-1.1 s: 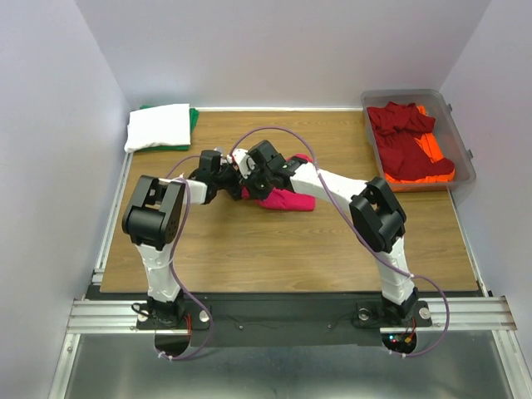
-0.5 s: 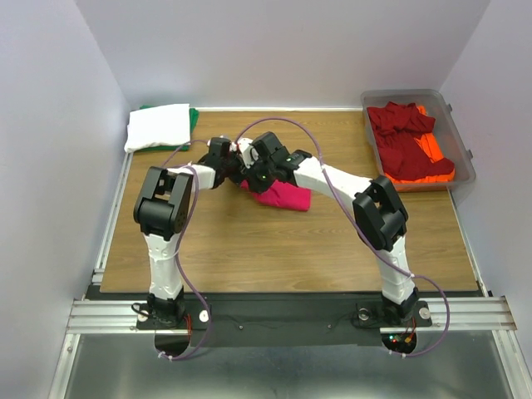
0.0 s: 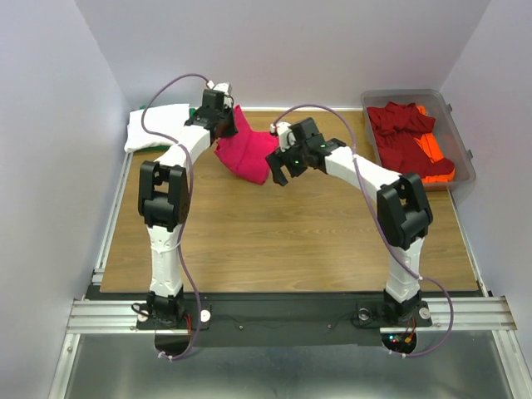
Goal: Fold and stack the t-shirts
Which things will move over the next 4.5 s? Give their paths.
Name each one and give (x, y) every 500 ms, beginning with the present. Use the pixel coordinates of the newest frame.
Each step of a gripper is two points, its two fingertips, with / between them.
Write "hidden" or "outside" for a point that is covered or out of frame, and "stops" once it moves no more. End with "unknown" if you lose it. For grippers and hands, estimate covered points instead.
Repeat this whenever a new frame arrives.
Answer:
folded pink t-shirt: (247, 150) (214, 130) (205, 123) (194, 115) (188, 114) (173, 115) (173, 121) (168, 121) stops
robot's left gripper: (234, 130)/(234, 130) (202, 106)/(202, 106) (196, 98)/(196, 98) (190, 89)/(190, 89) (178, 88)/(178, 88) (154, 94)/(154, 94) (153, 106)/(153, 106) (128, 100)/(144, 106) (123, 97)/(146, 102) (200, 114)/(222, 125)
robot's right gripper: (274, 181)/(291, 167) (285, 184)/(303, 169) (285, 184)/(303, 169) (286, 185)/(304, 170) (286, 187)/(304, 172) (286, 190)/(304, 175) (287, 192)/(304, 177) (287, 192)/(304, 177) (293, 192)/(311, 179) (324, 152)/(345, 147)

